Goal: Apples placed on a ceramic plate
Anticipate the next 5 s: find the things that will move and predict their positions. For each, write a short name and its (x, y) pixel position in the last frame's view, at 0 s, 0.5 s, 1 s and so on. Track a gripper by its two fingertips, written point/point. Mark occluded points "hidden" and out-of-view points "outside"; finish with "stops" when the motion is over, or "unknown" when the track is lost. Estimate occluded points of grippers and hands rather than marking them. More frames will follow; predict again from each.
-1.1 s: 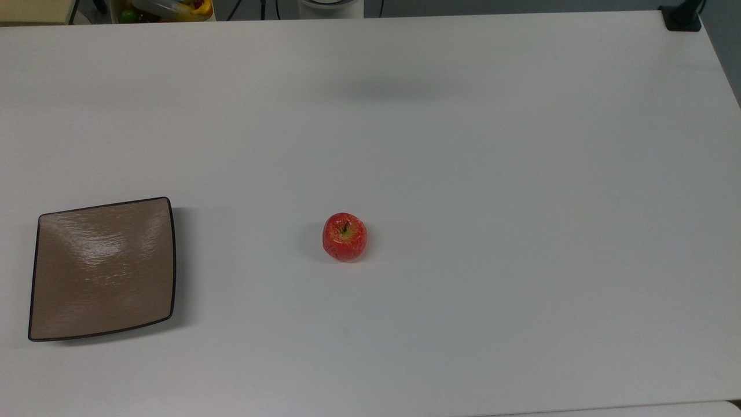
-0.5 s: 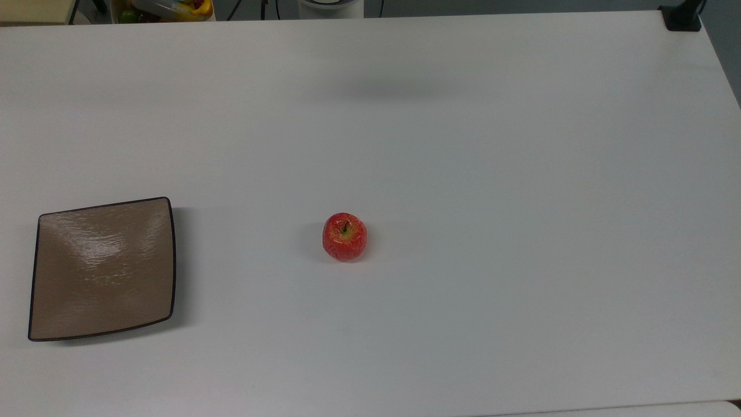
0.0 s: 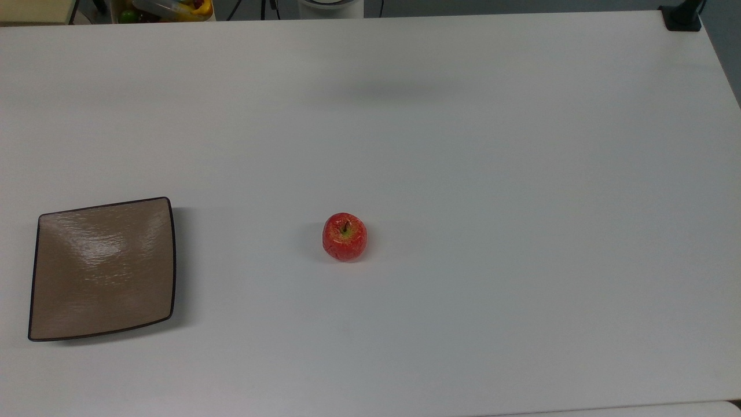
red apple: (345, 237) (345, 237) (345, 237) (345, 237) (345, 237) (345, 237) (346, 237) (347, 235) (336, 202) (292, 131) (209, 141)
gripper: (276, 5)/outside (281, 20)/(345, 3) (311, 93)/(373, 76) (327, 188)/(385, 173) (328, 229)/(381, 216) (327, 245)/(377, 231) (324, 248)/(372, 235) (327, 249)/(365, 238) (317, 223)/(359, 214) (274, 135)/(323, 128) (188, 141)/(237, 133)

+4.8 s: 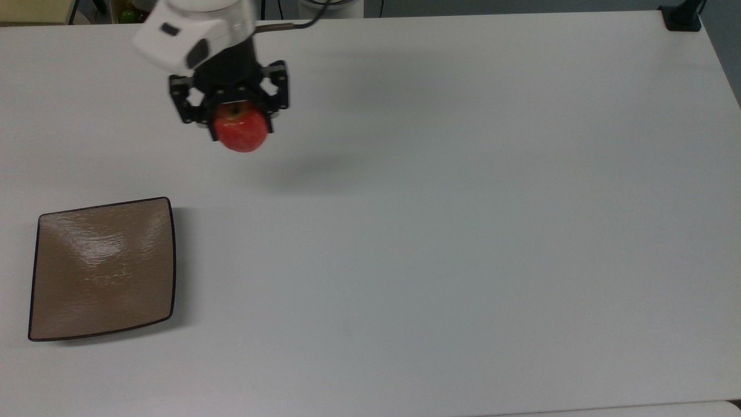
red apple: (241, 125) (148, 175) (104, 228) (100, 260) (105, 267) (103, 272) stops
gripper: (220, 135)/(270, 128) (126, 184)/(176, 180) (73, 236)/(124, 237) (74, 267)/(124, 268) (82, 272)/(132, 273) (72, 270)/(134, 271) (62, 240)/(133, 246) (90, 109)/(161, 120) (186, 4)/(249, 17) outside (294, 5)/(360, 5)

